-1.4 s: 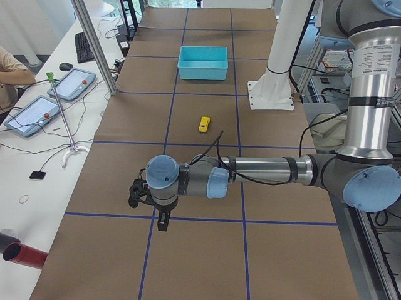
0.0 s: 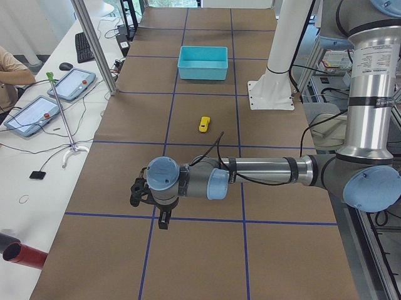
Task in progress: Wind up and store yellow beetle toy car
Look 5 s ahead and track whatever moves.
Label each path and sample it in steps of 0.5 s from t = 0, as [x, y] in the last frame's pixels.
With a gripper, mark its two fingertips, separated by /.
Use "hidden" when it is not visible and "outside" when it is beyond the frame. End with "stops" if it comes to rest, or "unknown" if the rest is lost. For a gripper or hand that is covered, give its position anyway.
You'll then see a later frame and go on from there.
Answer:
robot's left gripper: [166, 222]/[171, 199] [162, 180]/[172, 162] [161, 139]/[175, 128] [173, 119]/[188, 114] [191, 108]/[206, 108] [203, 109]/[218, 111] [205, 113]/[219, 115] [199, 115]/[214, 117] [198, 116]/[212, 118] [198, 118]/[212, 120] [198, 119]/[212, 121]

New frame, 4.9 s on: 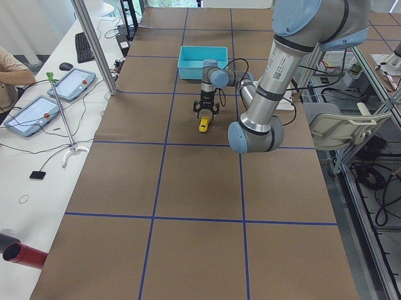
yellow beetle toy car: [204, 124] [201, 124] [198, 123] [194, 123] [192, 126] [190, 130] [188, 133] [187, 134] [186, 136] stops
robot's left gripper: [198, 119]/[212, 121] [199, 120]/[210, 122] [200, 120]/[208, 121] [192, 118]/[200, 119] [188, 121]/[197, 121] [187, 125]/[195, 126] [185, 128]/[194, 129] [183, 131]/[192, 131] stops

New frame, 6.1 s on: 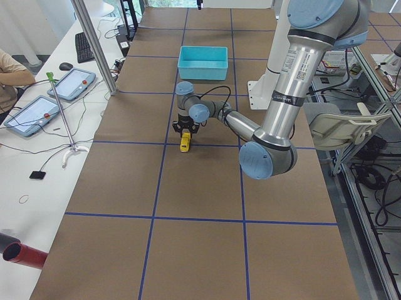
yellow beetle toy car: [185, 142] [185, 146] [185, 149] [185, 152] [185, 154] [185, 157] [185, 160] [185, 163] [185, 166] [185, 168] [185, 171]
robot's left gripper: [182, 137]/[191, 138] [182, 141]/[190, 142] [182, 144]/[191, 144] [183, 147]/[191, 148] [182, 149]/[191, 150] [182, 152]/[191, 152] [182, 155]/[191, 155] [183, 157]/[191, 158] [183, 160]/[192, 161] [182, 163]/[191, 164] [182, 166]/[191, 167]

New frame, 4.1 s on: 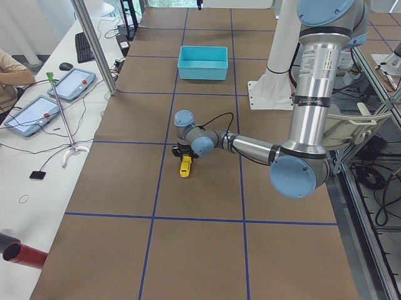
yellow beetle toy car: [185, 166] [185, 169] [185, 171] [185, 172] hidden hidden [199, 113] [201, 105] [204, 95] [206, 88] [206, 88]
robot's left gripper: [183, 160]/[192, 161] [183, 164]/[192, 165] [182, 166]/[191, 167] [182, 166]/[191, 167] [182, 167]/[191, 168] [178, 166]/[195, 168] [178, 166]/[194, 168] [171, 169]/[188, 170] [163, 175]/[179, 165] [161, 185]/[172, 170] [174, 210]/[180, 189]
robot's right gripper: [201, 14]/[202, 8] [201, 13]/[202, 7] [201, 13]/[202, 7] [201, 13]/[202, 7] [201, 13]/[202, 7] [201, 13]/[202, 7] [201, 13]/[202, 7] [201, 13]/[202, 7] [195, 11]/[196, 5] [188, 18]/[187, 12] [199, 41]/[193, 35]

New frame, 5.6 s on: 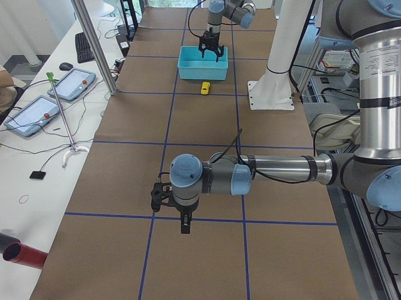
yellow beetle toy car: [206, 88] [206, 88] [206, 88] [206, 88] [206, 88] [203, 85] [194, 71] [190, 58] [196, 49] [198, 54] [200, 62]
robot's right gripper: [217, 64]/[204, 61] [213, 77]/[200, 75] [214, 83]/[200, 81] [214, 89]/[201, 86] [212, 92]/[200, 90] [210, 93]/[203, 92] [205, 89]/[198, 87] [193, 60]/[186, 58] [201, 52]/[194, 51] [202, 65]/[196, 65] [204, 69]/[198, 69]

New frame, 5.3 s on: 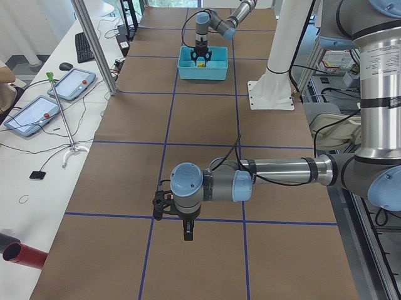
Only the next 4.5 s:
robot's right gripper: [206, 69]/[197, 69] [205, 61]/[192, 60] [188, 29]/[178, 25] [192, 6]/[189, 2] [196, 10]/[196, 5] [190, 10]/[192, 6] stops

